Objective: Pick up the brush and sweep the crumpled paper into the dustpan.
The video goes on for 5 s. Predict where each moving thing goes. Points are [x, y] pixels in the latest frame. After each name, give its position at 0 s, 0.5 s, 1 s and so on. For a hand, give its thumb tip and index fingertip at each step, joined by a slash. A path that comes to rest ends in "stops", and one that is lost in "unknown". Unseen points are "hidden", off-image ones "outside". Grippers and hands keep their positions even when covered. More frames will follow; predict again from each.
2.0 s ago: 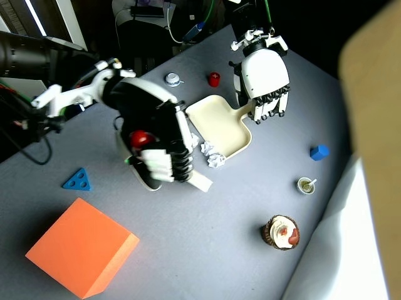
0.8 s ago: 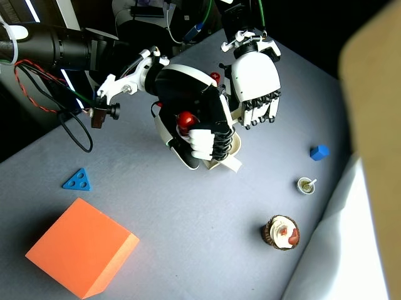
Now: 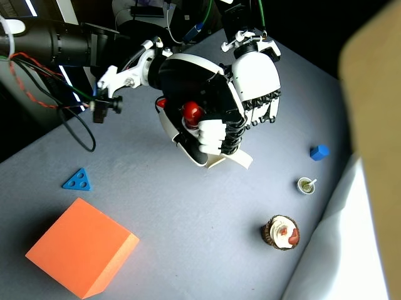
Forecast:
white brush with red handle: [212, 133] [199, 140] [186, 148] [167, 150] [156, 148] [152, 147] stops
crumpled paper ball: hidden hidden hidden [193, 130] [193, 130] [197, 133] [195, 137] [193, 139] [191, 139] stops
left robot hand: [202, 163]/[201, 148] [188, 171]/[186, 157] [173, 179]/[170, 165] [154, 181]/[149, 167] [143, 179]/[138, 165] stops
right robot hand: [234, 109]/[247, 126] [234, 109]/[247, 126] [234, 109]/[247, 126] [234, 109]/[247, 126] [234, 109]/[247, 126] [239, 108]/[254, 124] [239, 108]/[255, 124] [236, 108]/[251, 124] stops

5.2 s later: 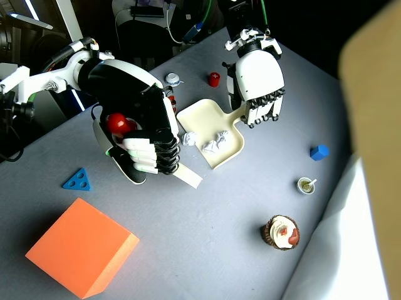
white brush with red handle: [152, 149] [157, 144] [170, 137] [179, 133] [195, 124] [206, 118] [212, 112] [219, 108] [223, 106] [219, 109] [208, 117]
crumpled paper ball: [189, 139] [189, 139] hidden hidden hidden hidden hidden [194, 122] [194, 122] [194, 122] hidden
crumpled paper ball: [222, 137] [222, 137] [221, 137] [222, 137] [223, 137] hidden [228, 139] stops
crumpled paper ball: [211, 147] [211, 147] [210, 147] [210, 147] hidden [215, 144] [217, 140] [214, 137] [212, 137] [211, 137] hidden
left robot hand: [141, 180]/[136, 166] [145, 175]/[141, 161] [159, 166]/[156, 152] [168, 161]/[166, 148] [186, 151]/[185, 137] [199, 144]/[197, 130] [207, 136]/[206, 122] [214, 132]/[212, 116] [218, 131]/[216, 114] [214, 137]/[211, 119] [201, 147]/[198, 130]

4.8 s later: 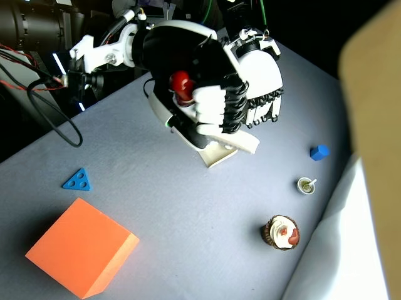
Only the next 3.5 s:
white brush with red handle: [209, 116] [206, 119] [200, 127] [181, 142] [165, 151] [157, 159] [153, 163] [152, 164]
left robot hand: [202, 146]/[199, 129] [199, 148]/[196, 131] [189, 155]/[186, 142] [166, 168]/[156, 157] [140, 171]/[138, 177] [136, 178]/[144, 201] [131, 183]/[159, 212] [126, 183]/[170, 212]

